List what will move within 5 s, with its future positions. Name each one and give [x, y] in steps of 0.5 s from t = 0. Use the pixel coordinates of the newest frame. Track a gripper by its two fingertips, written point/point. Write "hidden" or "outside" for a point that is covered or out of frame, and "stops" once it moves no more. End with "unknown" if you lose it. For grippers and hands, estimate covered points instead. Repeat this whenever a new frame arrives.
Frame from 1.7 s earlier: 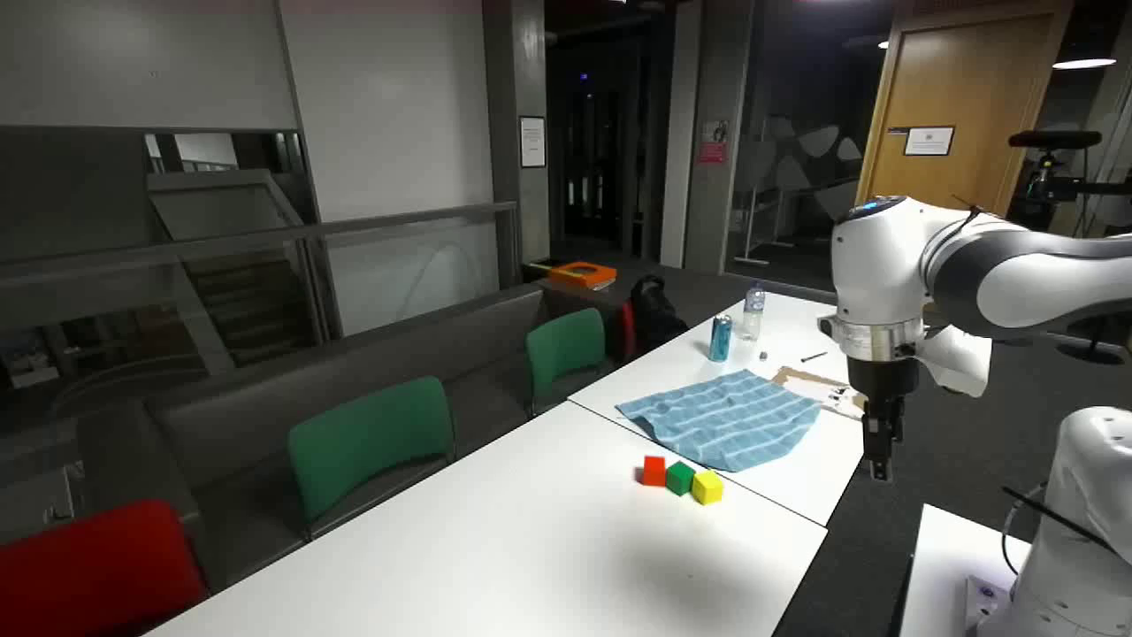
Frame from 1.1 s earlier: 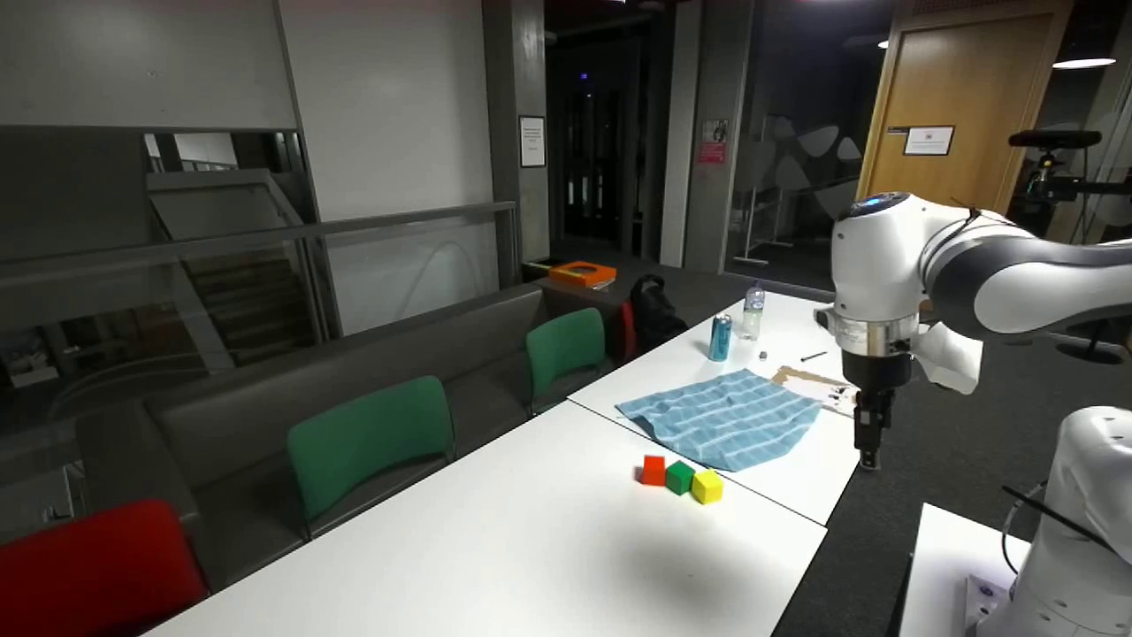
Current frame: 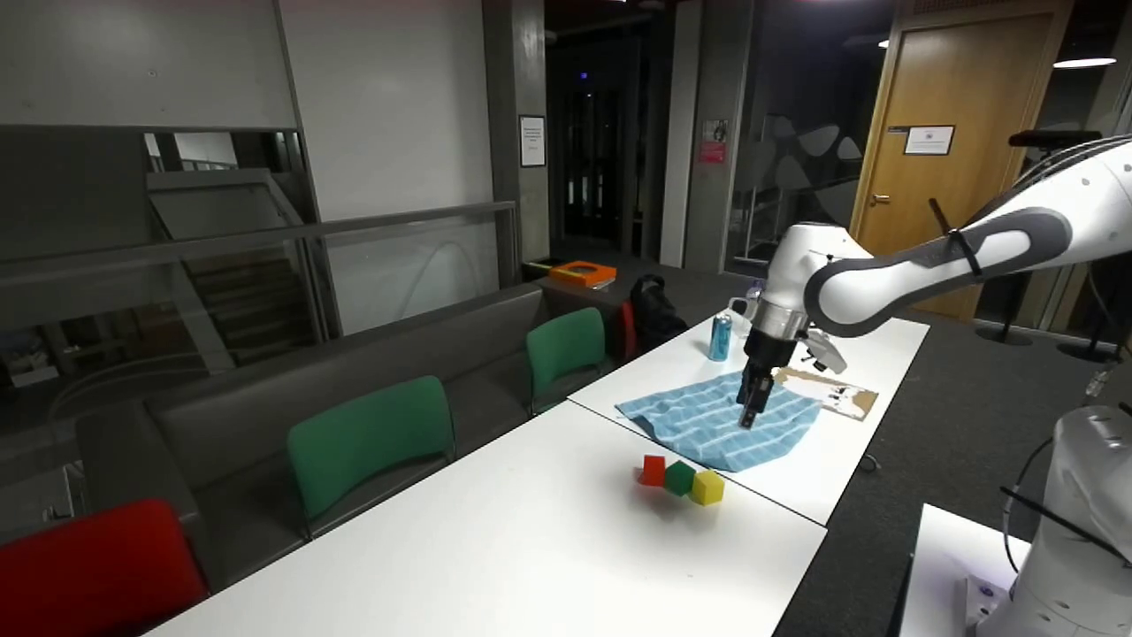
gripper: [740, 403]/[742, 426] [736, 419]/[740, 438] [727, 414]/[717, 433] [737, 441]/[720, 457] [726, 451]/[703, 461] [725, 458]/[696, 465] [730, 469]/[699, 475] stops

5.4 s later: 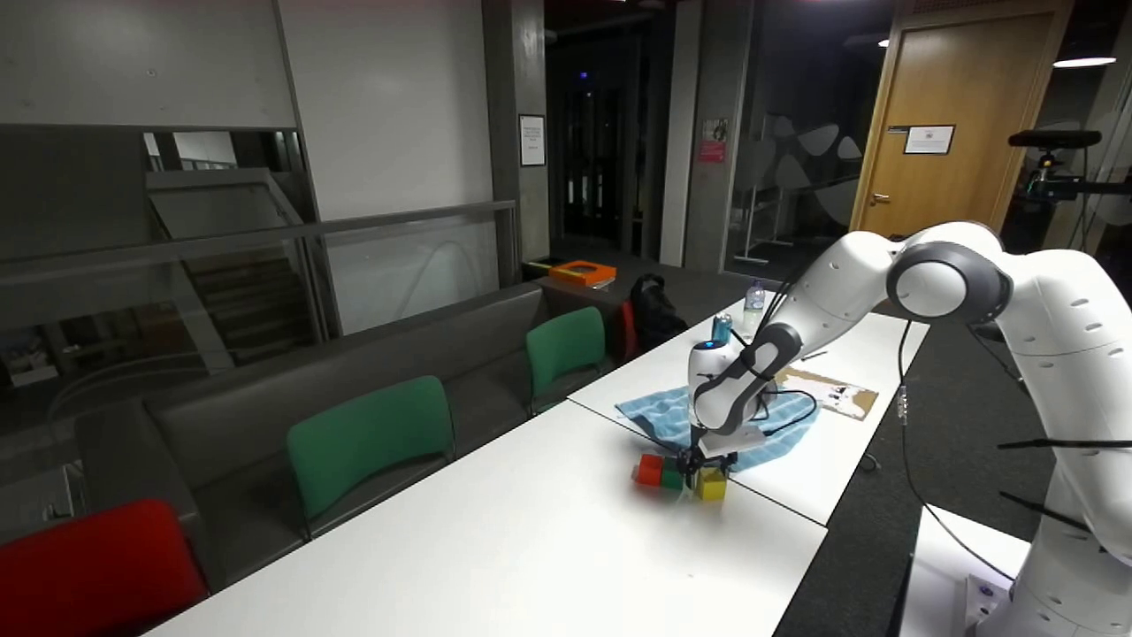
yellow cube: [711, 485] [707, 483] [716, 458] [744, 416] [743, 422] [741, 414] [733, 396] [729, 397] [735, 402] [728, 407] [722, 411]
gripper: [722, 480]/[692, 488] [711, 483]/[692, 488] [718, 462]/[697, 464] [751, 418]/[730, 417] [748, 426]/[727, 426] [748, 418]/[727, 416] [740, 399]/[720, 395] [736, 403]/[717, 399] [746, 407]/[728, 403] [741, 413]/[723, 409] [731, 417]/[713, 413]

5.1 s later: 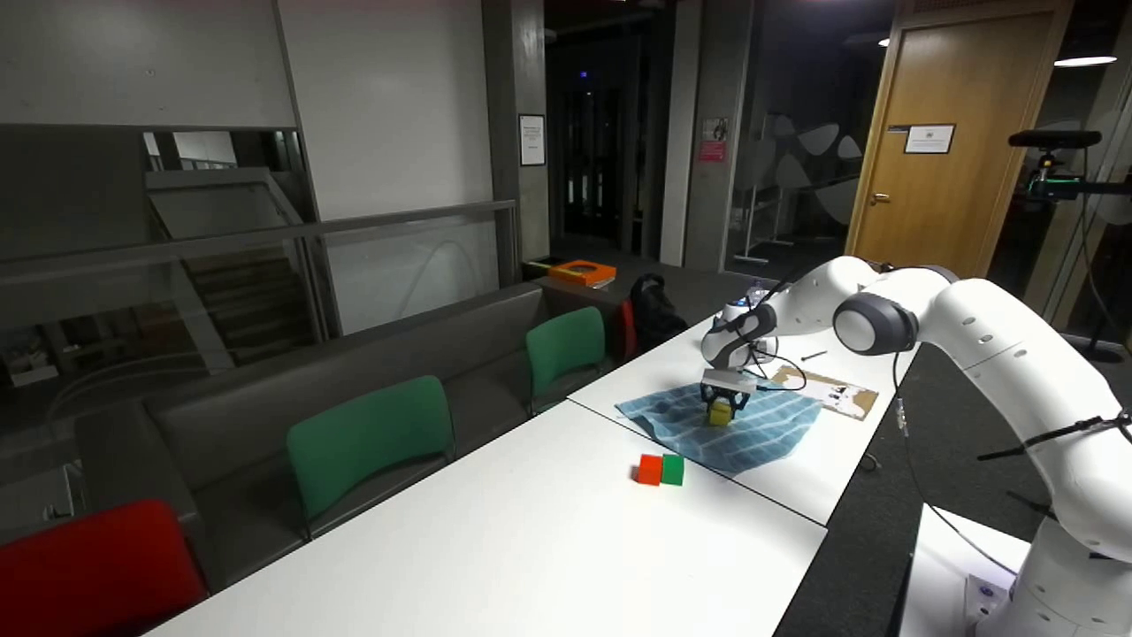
gripper: [730, 419]/[712, 415] [733, 419]/[704, 412] [730, 403]/[699, 396] [729, 396]/[695, 390] [743, 424]/[709, 428] [747, 429]/[712, 434] [738, 421]/[709, 437] [711, 417]/[692, 440] [693, 418]/[685, 445] [678, 438]/[679, 465] [682, 442]/[688, 466]

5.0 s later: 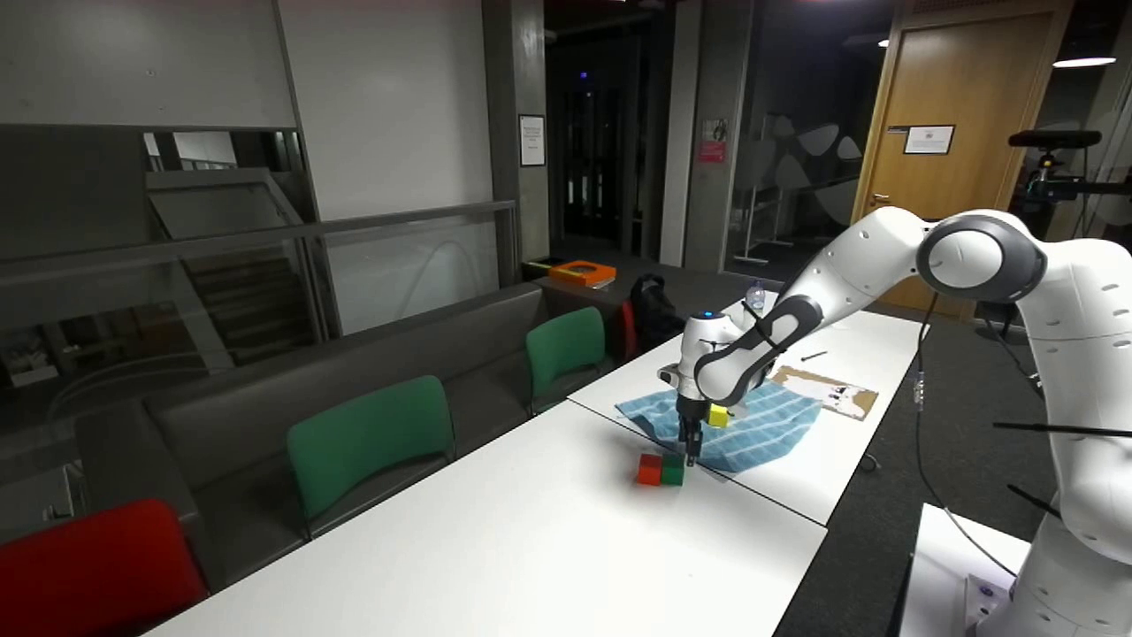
green cube: [672, 471] [672, 471] [672, 471] [672, 471] [672, 471] [672, 471] [672, 471] [688, 446] [717, 424] [730, 419] [730, 417]
gripper: [682, 442]/[688, 466] [684, 436]/[689, 460] [685, 437]/[690, 460] [675, 440]/[679, 464] [666, 452]/[668, 474] [664, 461]/[665, 479] [665, 463]/[665, 476] [679, 440]/[676, 453] [715, 414]/[709, 426] [725, 413]/[719, 425] [725, 413]/[718, 425]

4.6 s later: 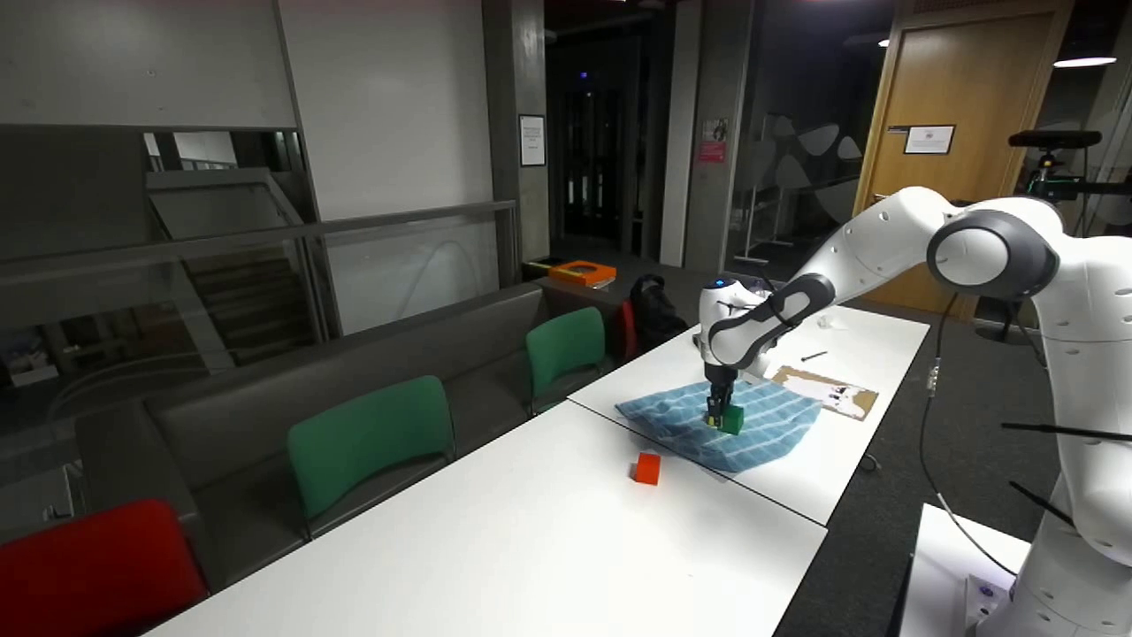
green cube: [730, 419] [730, 416] [728, 402] [727, 396] [727, 399] [724, 397] [725, 390] [725, 394] stops
gripper: [725, 413]/[719, 425] [726, 411]/[718, 422] [726, 394]/[718, 403] [724, 390]/[716, 398] [724, 394]/[719, 405] [721, 394]/[717, 405] [720, 385]/[717, 397] [720, 388]/[717, 400] stops

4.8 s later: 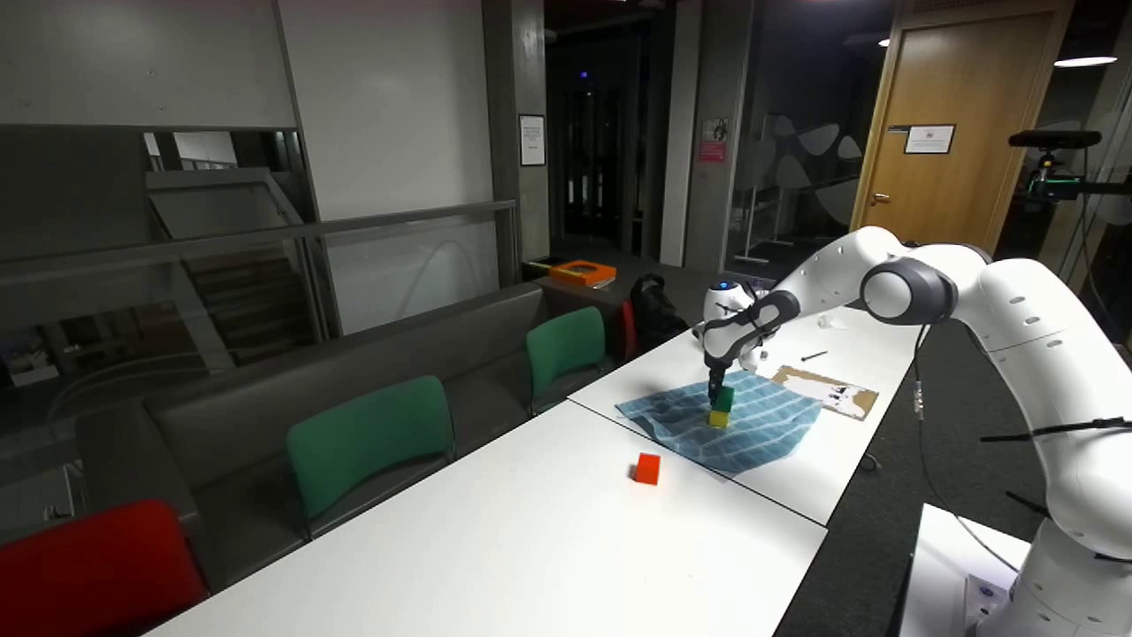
gripper: [717, 394]/[714, 405] [721, 394]/[719, 405] [720, 395]/[717, 406] [717, 395]/[714, 406] [717, 388]/[713, 406] [718, 381]/[712, 399] [721, 367]/[710, 386] [704, 383]/[693, 402] [710, 384]/[698, 402] [697, 395]/[681, 412] [669, 416]/[653, 435]

